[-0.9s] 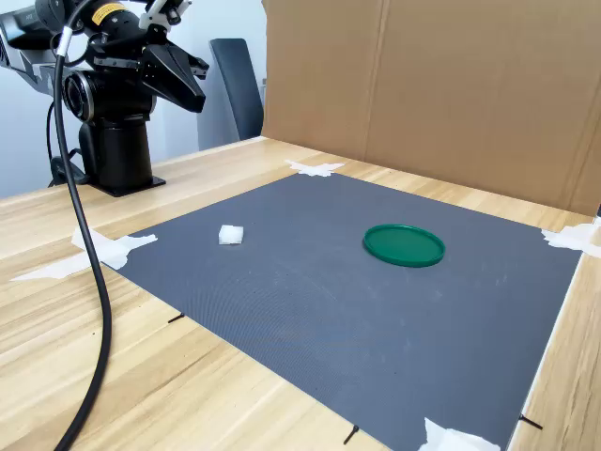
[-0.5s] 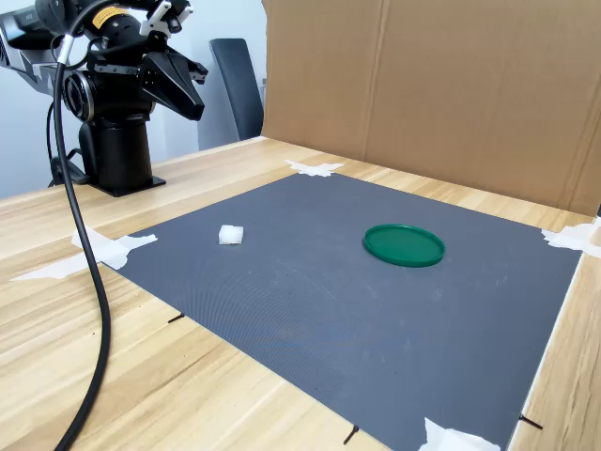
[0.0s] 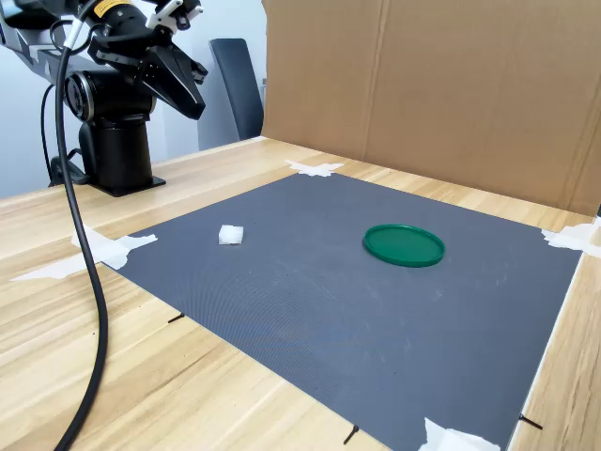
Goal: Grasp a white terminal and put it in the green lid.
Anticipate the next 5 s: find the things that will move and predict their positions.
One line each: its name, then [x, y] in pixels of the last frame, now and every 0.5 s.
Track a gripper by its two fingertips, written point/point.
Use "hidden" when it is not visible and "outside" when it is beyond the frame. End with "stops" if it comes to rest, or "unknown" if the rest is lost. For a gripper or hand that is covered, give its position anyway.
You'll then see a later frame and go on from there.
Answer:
black robot gripper: [200, 115]/[205, 77] [208, 79]/[213, 36] outside outside outside [239, 68]/[241, 43] [212, 82]/[214, 56] [218, 124]/[221, 102] [224, 137]/[228, 120] [197, 152]/[220, 139] [199, 210]/[215, 192]

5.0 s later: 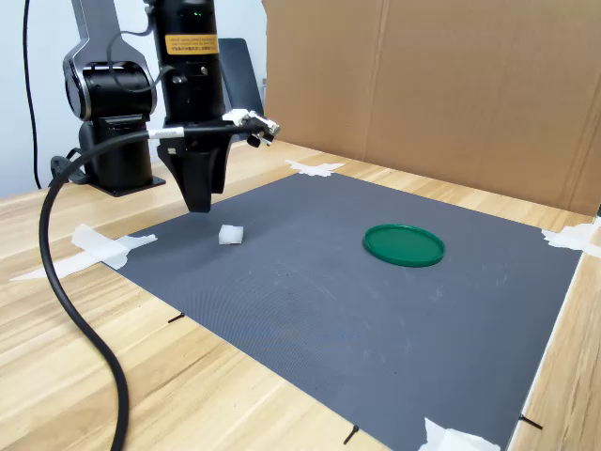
white terminal: [231, 235] [231, 235] [231, 235] [239, 214] [282, 134] [356, 126] hidden hidden [400, 236] stops
black robot gripper: [199, 210]/[215, 192] [215, 234]/[230, 214] [223, 244]/[236, 226] [231, 224]/[241, 211] [274, 144]/[281, 130] [356, 147]/[357, 135] [383, 206]/[378, 194] [405, 235]/[393, 220] [404, 140]/[388, 124] outside outside

